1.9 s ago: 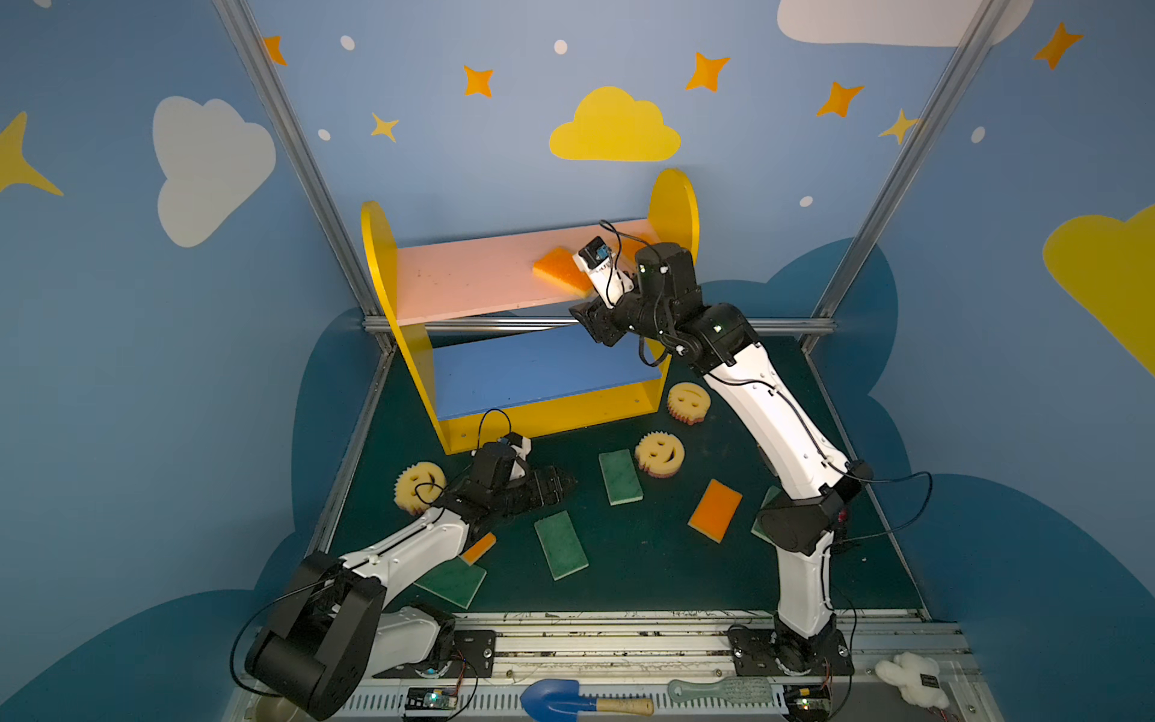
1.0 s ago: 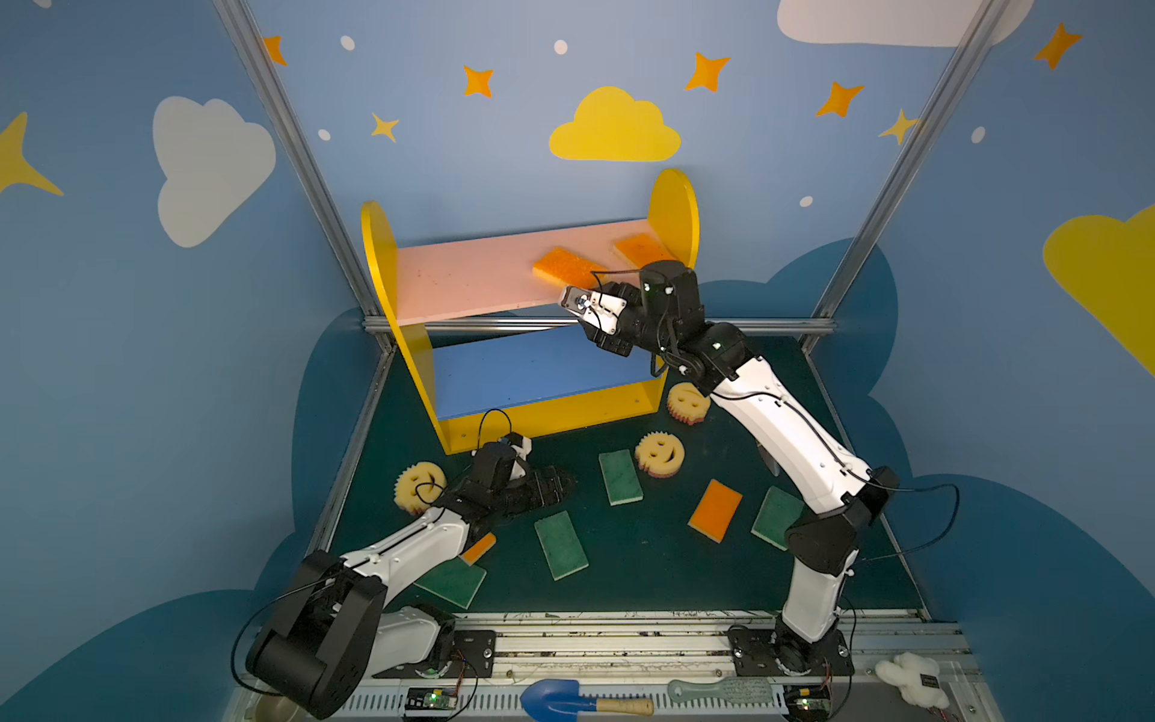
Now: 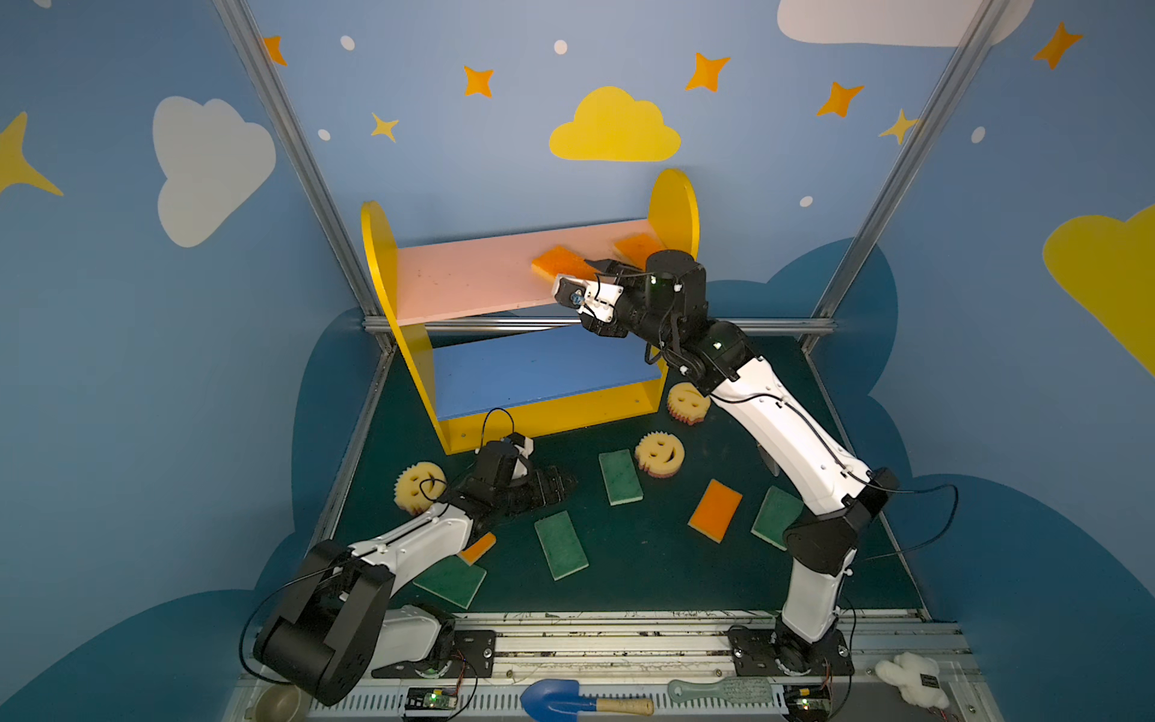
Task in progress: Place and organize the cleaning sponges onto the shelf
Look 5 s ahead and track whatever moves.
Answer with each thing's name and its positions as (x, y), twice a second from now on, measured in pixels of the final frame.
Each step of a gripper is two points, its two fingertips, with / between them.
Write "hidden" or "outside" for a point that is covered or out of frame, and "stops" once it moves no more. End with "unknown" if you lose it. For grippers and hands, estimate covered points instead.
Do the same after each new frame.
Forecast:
orange sponge: (567, 267) (567, 267) (567, 267) (566, 265) (563, 265) (561, 262) (578, 236) (583, 247) (597, 254) (610, 253) (615, 253)
robot's right gripper: (574, 299)/(586, 263) (568, 311)/(579, 272) (565, 311)/(575, 277) (568, 301)/(575, 280) (569, 295)/(573, 285) (567, 283)/(569, 280) (577, 250)/(578, 249) (577, 264)/(579, 263) (588, 274)/(589, 273) (605, 267)/(606, 266) (611, 264)/(612, 263)

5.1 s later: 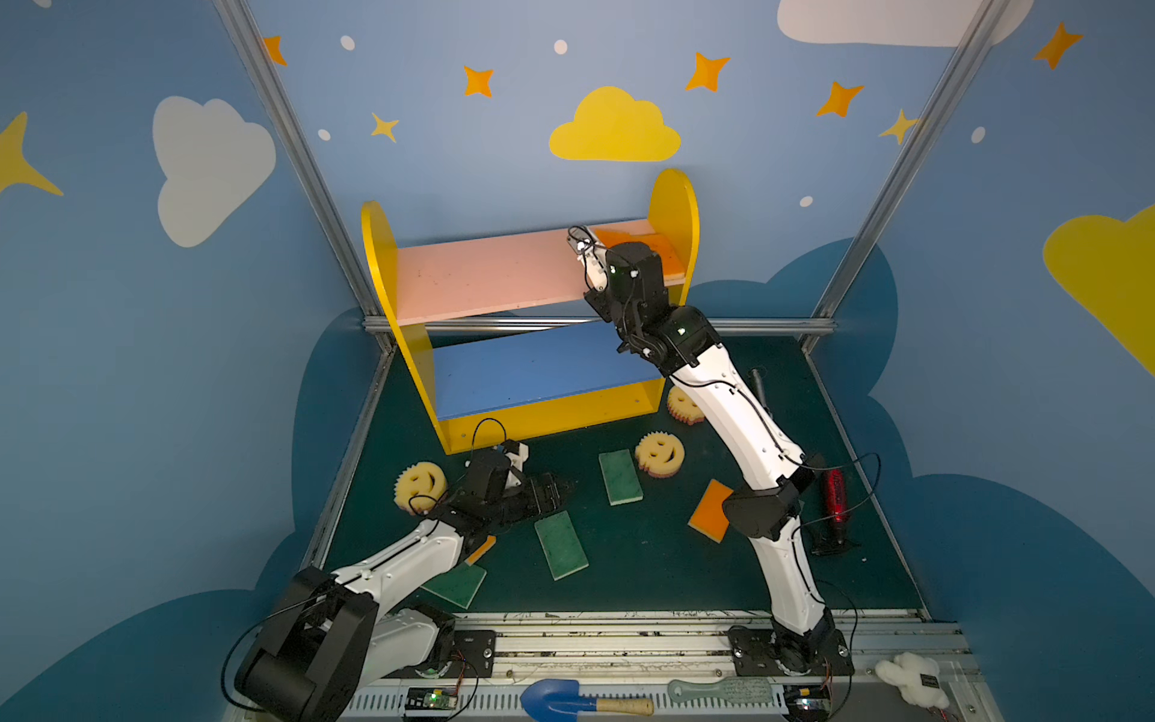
orange sponge: (715, 509) (715, 509) (715, 509) (715, 509) (715, 509) (715, 509) (716, 510) (710, 511) (677, 493) (624, 448) (557, 437)
robot's left gripper: (541, 499)/(571, 487) (541, 499)/(572, 488) (541, 498)/(572, 487) (540, 492)/(572, 481) (574, 479)/(602, 478) (637, 499)/(657, 502) (687, 510)/(704, 513) (702, 516)/(704, 516) (665, 491)/(665, 491) (614, 461)/(615, 461) (549, 453)/(549, 453)
robot's right gripper: (611, 264)/(612, 263) (601, 273)/(614, 262) (586, 281)/(616, 255) (583, 294)/(621, 261) (663, 328)/(708, 311) (720, 419)/(752, 428) (751, 443)/(771, 464) (746, 440)/(765, 460) (730, 444)/(745, 462) (670, 454)/(690, 446) (598, 502)/(608, 480)

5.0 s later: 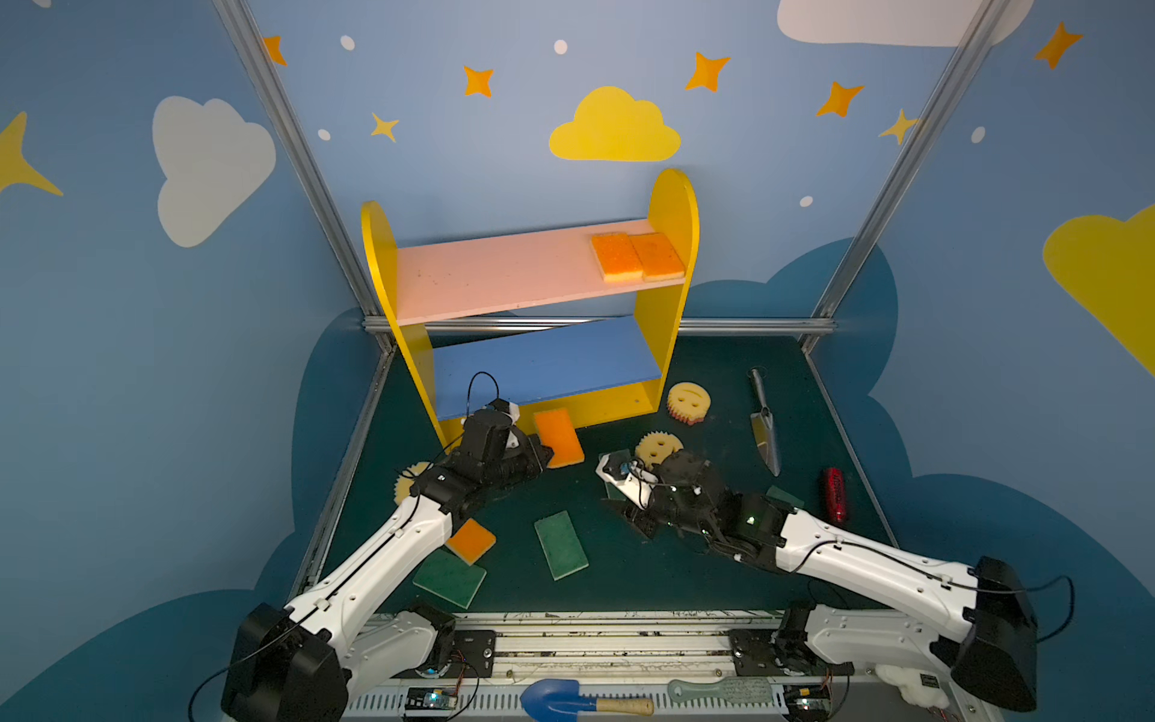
orange sponge: (558, 437) (542, 442) (540, 439) (536, 437) (538, 439) (542, 438) (558, 428) (581, 370) (568, 279) (565, 262) (568, 263)
robot's left gripper: (551, 453)/(551, 453) (534, 458)/(535, 458) (530, 456)/(530, 456) (527, 454)/(527, 454) (530, 455)/(530, 455) (527, 458)/(533, 452) (498, 452)/(526, 434) (493, 477)/(519, 456) (492, 489)/(518, 468) stops
robot's right gripper: (602, 500)/(613, 479) (550, 501)/(554, 473) (535, 486)/(536, 463) (537, 473)/(537, 456) (542, 463)/(543, 452) (543, 458)/(543, 457) (563, 447)/(563, 445) (600, 407)/(601, 406) (574, 304)/(575, 303) (568, 280)/(568, 279) (571, 280)/(572, 279)

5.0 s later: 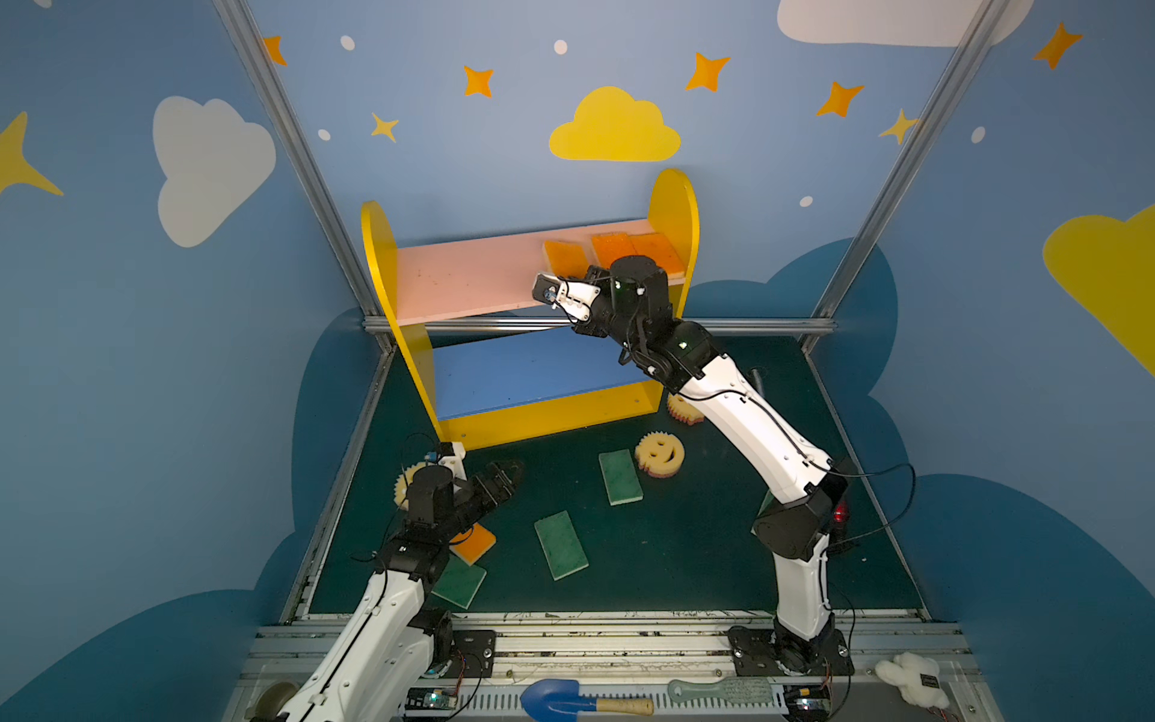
robot's right gripper: (571, 281)/(572, 279) (576, 274)/(576, 272) (578, 279)/(585, 263) (581, 293)/(593, 266) (590, 302)/(606, 270) (578, 296)/(595, 264) (580, 307)/(595, 275) (582, 312)/(599, 275) (581, 314)/(600, 273) (586, 307)/(608, 264) (576, 305)/(597, 264)

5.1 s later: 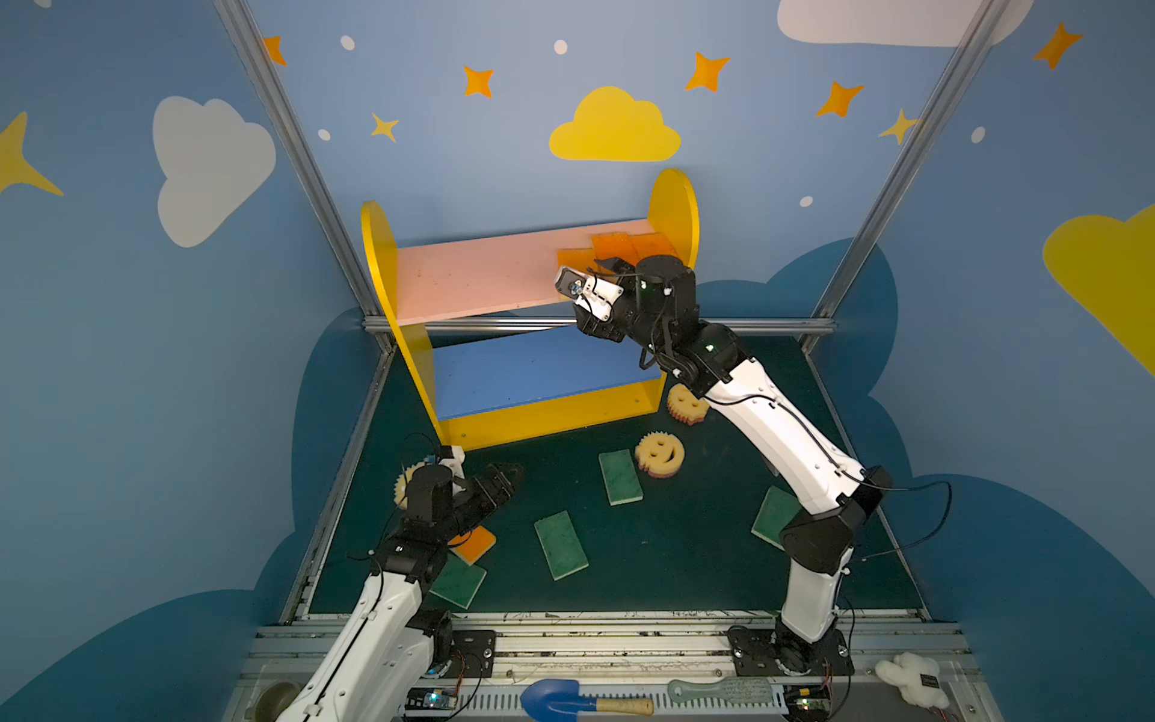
orange sponge: (466, 536) (466, 536) (466, 536) (466, 536) (467, 535) (473, 530) (482, 520) (497, 517) (500, 514) (500, 510) (502, 503)
robot's left gripper: (496, 492)/(521, 469) (495, 492)/(521, 469) (475, 500)/(506, 474) (450, 544)/(486, 510) (450, 552)/(483, 520) (465, 533)/(481, 518) (477, 517)/(494, 502) (493, 522)/(515, 504) (498, 517)/(521, 498) (490, 500)/(490, 500) (486, 513)/(486, 513)
robot's right gripper: (577, 302)/(598, 263) (586, 286)/(610, 248) (597, 276)/(631, 238) (637, 339)/(673, 315) (638, 408)/(667, 392) (634, 420)/(662, 406) (625, 428)/(651, 416) (621, 431)/(647, 420) stops

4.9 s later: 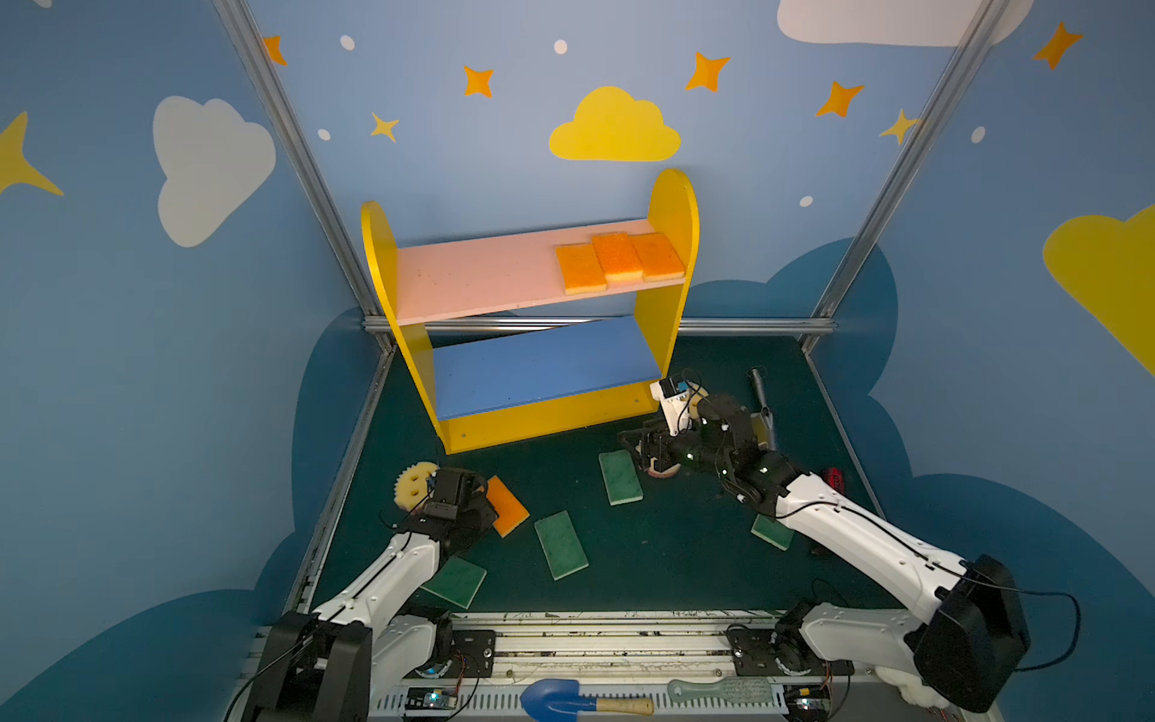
orange sponge: (502, 507) (505, 484) (508, 484) (511, 484) (514, 484) (518, 483) (520, 482) hidden hidden (544, 327) (538, 261)
robot's left gripper: (486, 516)/(486, 516) (491, 491)/(492, 491) (509, 478)/(533, 472) (513, 494)/(536, 496) (518, 487)/(536, 491) (516, 493)/(532, 496) (526, 492)/(527, 493) (554, 486)/(554, 487) (562, 441)/(563, 441) (553, 367)/(554, 367) (539, 288)/(539, 288)
robot's right gripper: (619, 436)/(644, 426) (617, 439)/(641, 429) (617, 440)/(641, 430) (619, 439)/(642, 429) (619, 441)/(642, 431) (619, 442)/(643, 431) (619, 442)/(642, 431) (637, 437)/(662, 430) (672, 428)/(694, 434) (670, 429)/(690, 436) (666, 434)/(685, 440)

